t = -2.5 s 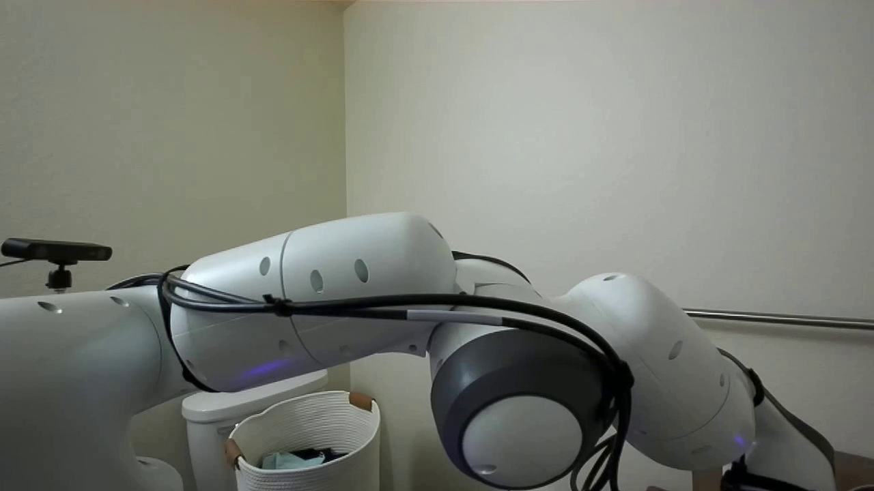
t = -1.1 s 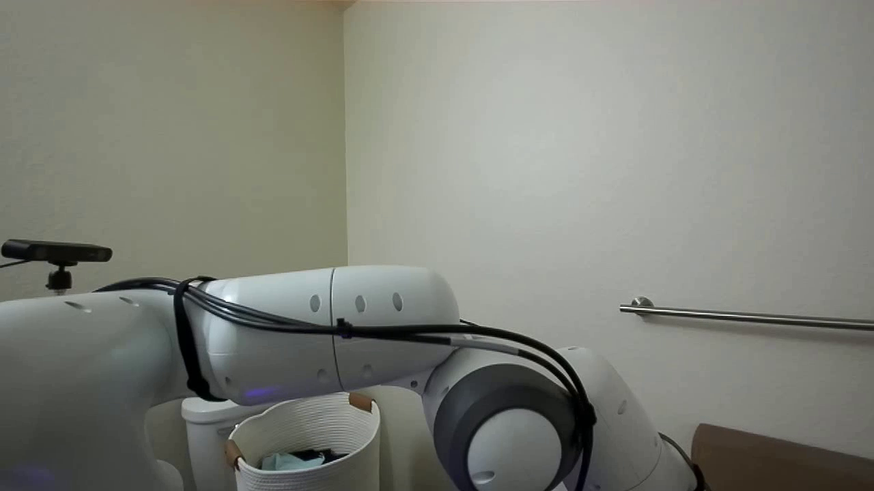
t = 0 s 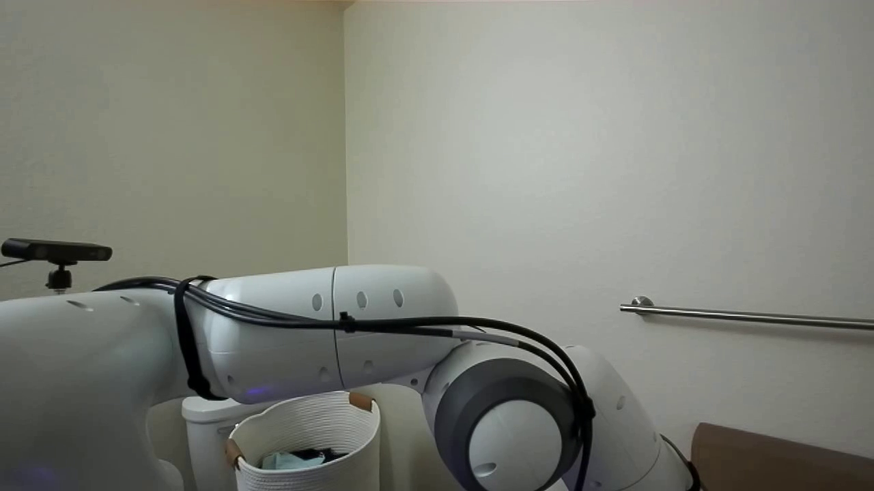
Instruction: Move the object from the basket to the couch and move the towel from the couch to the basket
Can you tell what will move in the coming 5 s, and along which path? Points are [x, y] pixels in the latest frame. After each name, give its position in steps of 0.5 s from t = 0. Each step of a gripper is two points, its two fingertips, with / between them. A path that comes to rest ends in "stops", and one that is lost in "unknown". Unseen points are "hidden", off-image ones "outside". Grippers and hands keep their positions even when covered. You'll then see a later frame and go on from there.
blue and white striped towel: hidden hidden hidden hidden hidden hidden hidden hidden [748, 477] [729, 425] [720, 370]
gripper: outside outside outside outside outside outside outside [780, 479]/[780, 477] [752, 438]/[751, 436] [720, 297]/[719, 295] [690, 162]/[689, 161]

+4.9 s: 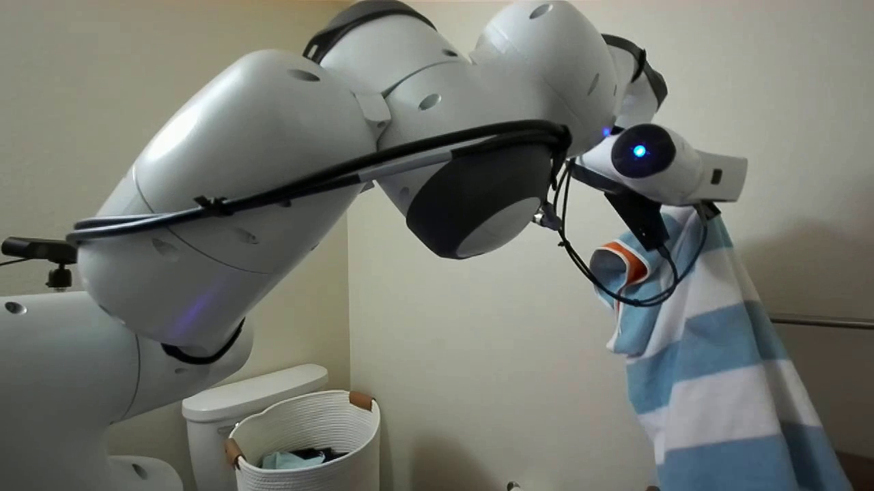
blue and white striped towel: [720, 387] [719, 326] [683, 311] [621, 301] [489, 265] [456, 253] [428, 262] [386, 271] [355, 279] [348, 284] [330, 282]
gripper: [699, 199]/[698, 198] [660, 75]/[658, 75] [657, 82]/[656, 81] [571, 119]/[570, 118] [485, 113]/[484, 112] [460, 95]/[459, 94] [443, 145]/[443, 144] [408, 155]/[408, 154] [354, 123]/[353, 122] [324, 124]/[323, 124] [323, 136]/[323, 135]

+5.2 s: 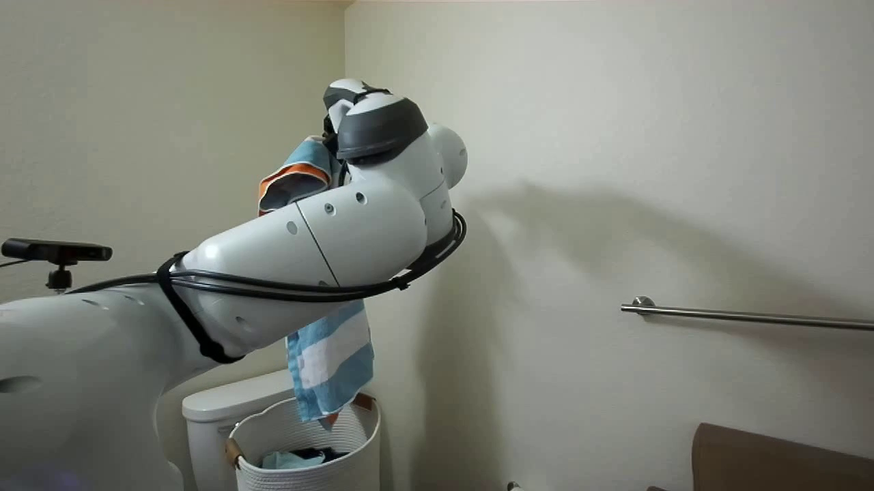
blue and white striped towel: [322, 280] [331, 284] [331, 295] [314, 323] [318, 352] [319, 370] [320, 380] [318, 388] [314, 394] [308, 401] [306, 406]
gripper: [326, 136]/[325, 136] [337, 146]/[337, 145] [324, 143]/[324, 142] [317, 177]/[316, 176] [313, 219]/[312, 218] [310, 247]/[310, 243] [326, 263]/[323, 245] [333, 283]/[328, 256] [324, 303]/[321, 273] [300, 328]/[301, 297] [318, 325]/[314, 296]

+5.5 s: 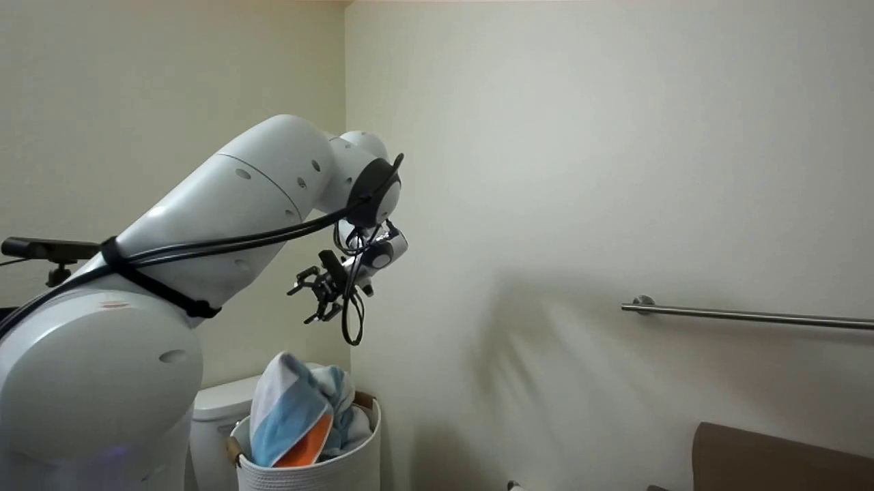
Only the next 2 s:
blue and white striped towel: [303, 412] [289, 431] stops
gripper: [304, 324]/[289, 298] [310, 329]/[289, 306] [336, 316]/[314, 295] [414, 274]/[390, 257] [495, 255]/[464, 243]

